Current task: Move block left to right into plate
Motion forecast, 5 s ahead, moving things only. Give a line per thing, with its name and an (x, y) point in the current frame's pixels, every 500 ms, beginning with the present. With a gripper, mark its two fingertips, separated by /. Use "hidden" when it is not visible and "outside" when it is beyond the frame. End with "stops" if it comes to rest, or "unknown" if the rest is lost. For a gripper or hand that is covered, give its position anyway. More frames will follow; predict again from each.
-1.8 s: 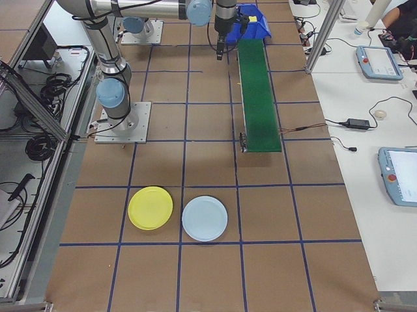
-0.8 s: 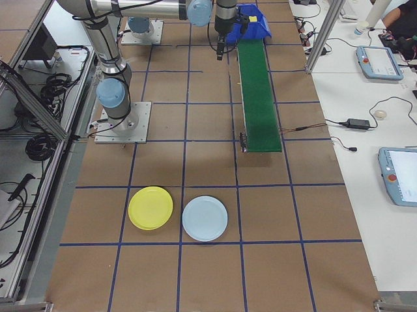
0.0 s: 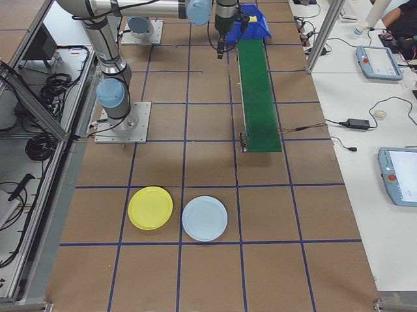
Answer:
left gripper: (220, 58)/(220, 53) (219, 58)/(220, 53) (219, 58)/(220, 53) (219, 59)/(220, 53) (219, 59)/(220, 53) (219, 59)/(220, 53) (219, 59)/(220, 53) (234, 64)/(235, 58) (249, 68)/(250, 62) (261, 72)/(261, 65) (261, 73)/(261, 67)
right gripper: outside outside outside outside (246, 17)/(246, 12) (248, 25)/(248, 20) (252, 39)/(252, 34) outside outside outside outside

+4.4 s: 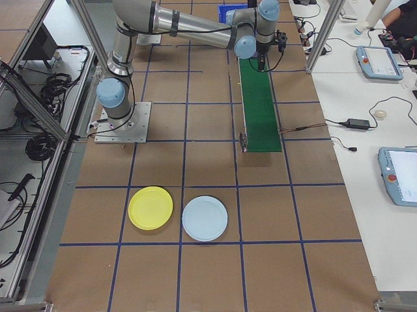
purple block: hidden hidden hidden hidden hidden hidden (256, 77) (256, 81) (255, 91) (249, 111) (236, 141)
yellow block: hidden hidden hidden (251, 20) (250, 16) (248, 12) (247, 13) (249, 26) (250, 36) (249, 41) (249, 45)
left gripper: (261, 72)/(261, 65) (261, 73)/(261, 66) (261, 74)/(261, 68) (261, 75)/(261, 69) (261, 77)/(261, 71) (260, 79)/(260, 72) (260, 82)/(260, 74) (259, 85)/(259, 78) (257, 96)/(257, 88) (253, 117)/(253, 109) (241, 147)/(240, 138)
right gripper: outside outside outside (252, 22)/(252, 17) (250, 18)/(250, 13) (249, 14)/(249, 9) (248, 15)/(248, 10) (249, 29)/(249, 23) (249, 34)/(249, 28) (245, 25)/(245, 19) (242, 20)/(242, 14)

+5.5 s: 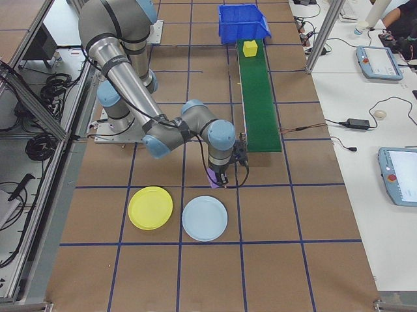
purple block: (216, 177) (204, 205) (204, 213) stops
yellow block: (250, 49) (251, 52) (251, 56) (251, 59) hidden hidden (253, 73) (254, 76) (255, 81) (255, 85) (254, 97)
left gripper: (222, 184)/(219, 175) (210, 213)/(207, 203) (208, 219)/(204, 209) (211, 221)/(206, 209) (229, 182)/(226, 170) (252, 126)/(251, 117) (257, 101)/(256, 93) (256, 95)/(256, 87) (255, 94)/(255, 85) (253, 94)/(253, 83) (251, 105)/(252, 95)

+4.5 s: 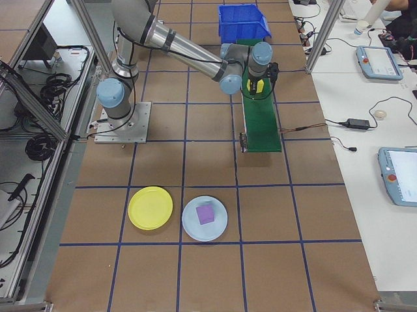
yellow block: (255, 85) (254, 97) (252, 108) (250, 120) (217, 148) (185, 176) (152, 204) stops
left gripper: (253, 94)/(253, 83) (251, 105)/(252, 95) (249, 117)/(250, 107) (248, 128)/(248, 118) (215, 157)/(216, 146) (183, 186)/(184, 175) (151, 214)/(152, 203) (153, 215)/(154, 203) (169, 191)/(170, 180) (193, 152)/(194, 143) (217, 113)/(219, 105)

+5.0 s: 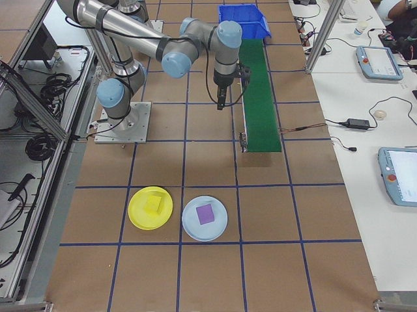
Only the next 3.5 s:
left gripper: (220, 110)/(221, 102) (219, 80)/(220, 73) (219, 53)/(220, 47) stops

